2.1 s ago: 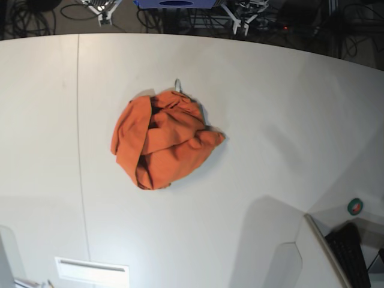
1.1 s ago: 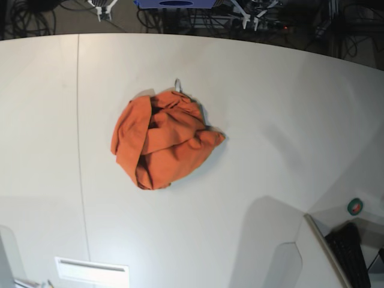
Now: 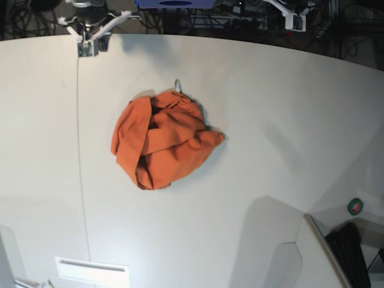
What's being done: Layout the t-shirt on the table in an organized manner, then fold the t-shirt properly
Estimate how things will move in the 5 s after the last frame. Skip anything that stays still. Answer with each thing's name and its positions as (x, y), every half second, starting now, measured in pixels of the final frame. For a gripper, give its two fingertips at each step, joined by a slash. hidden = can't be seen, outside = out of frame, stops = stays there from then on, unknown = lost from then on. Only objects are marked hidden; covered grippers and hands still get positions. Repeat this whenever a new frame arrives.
orange t-shirt: (163, 139) (163, 139) (163, 139) (159, 140) (155, 146) (154, 152) (154, 153) (154, 154) (154, 158) (154, 163) (154, 169)
robot's left gripper: (275, 31)/(275, 31) (304, 67)/(301, 67) (309, 80)/(296, 81) (313, 80)/(289, 83) (313, 75)/(289, 78) (311, 62)/(288, 64) (328, 61)/(306, 67) (312, 100)/(288, 104) (339, 88)/(339, 88) (344, 79)/(343, 79) (343, 79)/(343, 79)
robot's right gripper: (103, 53)/(102, 53) (148, 120)/(122, 121) (154, 118)/(130, 122) (139, 121)/(139, 121) (96, 167)/(96, 167) (82, 250)/(82, 250) (102, 225)/(72, 232) (154, 100)/(130, 108) (178, 123)/(153, 131) (165, 138)/(164, 138) (160, 211)/(159, 212)

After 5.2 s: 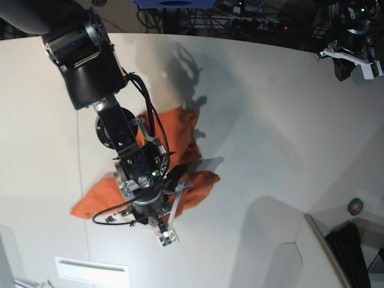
orange t-shirt: (154, 172) (156, 170) (157, 168) (152, 169) (137, 174) (122, 178) (116, 177) (119, 166) (118, 160) (118, 159) (133, 159)
robot's left gripper: (341, 78)/(341, 78) (340, 79)/(340, 80) (347, 83)/(333, 88) (347, 81)/(329, 88) (346, 80)/(328, 87) (348, 88)/(330, 96) (348, 92)/(330, 100) (344, 103)/(327, 112) (347, 103)/(330, 111) (344, 100)/(326, 108) (342, 90)/(326, 97)
robot's right gripper: (156, 222)/(155, 222) (156, 173)/(127, 183) (134, 133)/(110, 133) (137, 135)/(115, 135) (124, 122)/(123, 122) (68, 202)/(67, 202) (70, 166)/(68, 166) (71, 85)/(69, 85) (68, 138)/(50, 135) (102, 198)/(81, 195) (118, 192)/(118, 192)

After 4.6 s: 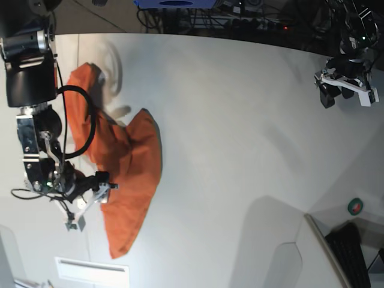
orange t-shirt: (118, 159) (136, 159) (162, 142) (184, 116) (184, 117) (183, 118) (174, 125) (144, 152) (113, 178) (95, 159) (95, 145)
robot's left gripper: (344, 97)/(327, 105) (343, 87)/(326, 94) (347, 96)/(330, 104) (339, 98)/(322, 105) (336, 99)/(319, 107) (332, 83)/(315, 91) (332, 84)/(315, 92) (350, 86)/(334, 94) (358, 91)/(344, 101) (357, 99)/(343, 110) (356, 93)/(342, 104)
robot's right gripper: (106, 198)/(85, 195) (126, 192)/(126, 192) (205, 141)/(204, 141) (156, 146)/(140, 148) (166, 146)/(145, 145) (175, 135)/(155, 131) (151, 144)/(150, 144) (110, 237)/(108, 236) (39, 179)/(37, 178) (88, 96)/(86, 96) (103, 122)/(87, 120)

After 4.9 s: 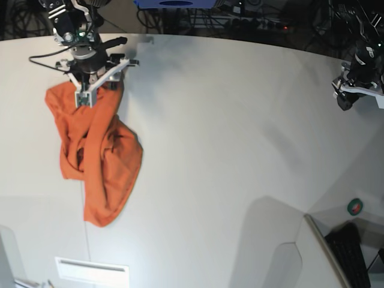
orange t-shirt: (95, 146) (95, 143) (95, 143) (95, 144) (95, 145) (118, 135) (131, 131) (133, 130) (133, 129) (134, 127) (136, 125)
robot's left gripper: (358, 96)/(343, 107) (357, 89)/(342, 99) (357, 85)/(342, 96) (357, 85)/(342, 96) (356, 86)/(342, 96) (356, 88)/(342, 98) (356, 88)/(341, 99) (327, 102)/(323, 104) (348, 81)/(348, 81) stops
robot's right gripper: (113, 93)/(97, 92) (95, 211)/(79, 208) (91, 204)/(73, 201) (102, 205)/(86, 202) (101, 213)/(100, 213) (189, 153)/(188, 153) (223, 138)/(204, 148) (188, 129)/(188, 130) (222, 113)/(207, 122) (209, 117)/(199, 122) (228, 106)/(227, 107)

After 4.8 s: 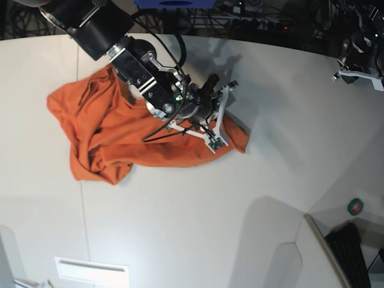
orange t-shirt: (134, 127) (140, 123) (145, 119) (149, 118) (149, 119) (149, 118) (150, 117) stops
robot's left gripper: (347, 81)/(347, 81) (346, 83)/(346, 83) (342, 89)/(342, 89) (258, 130)/(257, 130) (251, 125)/(251, 125) (268, 120)/(268, 120) (253, 113)/(253, 113) (262, 102)/(262, 102) (319, 98)/(314, 104) (291, 99)/(276, 115) (266, 113)/(257, 121)
robot's right gripper: (218, 120)/(218, 120) (230, 89)/(229, 90) (225, 116)/(225, 116) (180, 125)/(179, 125) (180, 126)/(179, 126) (180, 127)/(179, 127) (180, 127)/(179, 128) (177, 136)/(177, 136) (139, 142)/(138, 142) (125, 138)/(99, 140) (98, 122)/(80, 119)

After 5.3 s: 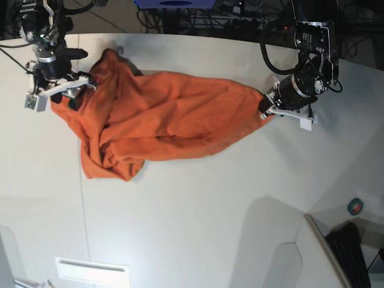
orange t-shirt: (152, 115) (152, 115) (152, 115) (152, 113) (153, 124) (136, 174) (123, 242) (130, 255) (132, 186) (133, 162) (133, 150)
robot's left gripper: (264, 110)/(263, 110) (264, 109)/(263, 109) (267, 109)/(266, 109) (267, 109)/(266, 109) (274, 130)/(274, 131) (249, 213)/(248, 213) outside (217, 243)/(216, 244) (243, 137)/(243, 137) (240, 132)/(239, 132) (254, 117)/(253, 117)
robot's right gripper: (74, 112)/(58, 105) (88, 92)/(73, 84) (93, 85)/(78, 77) (85, 81)/(84, 81) (73, 108)/(73, 107) (37, 219)/(36, 219) outside outside (29, 124)/(28, 123) (29, 130)/(28, 129) (25, 106)/(24, 106)

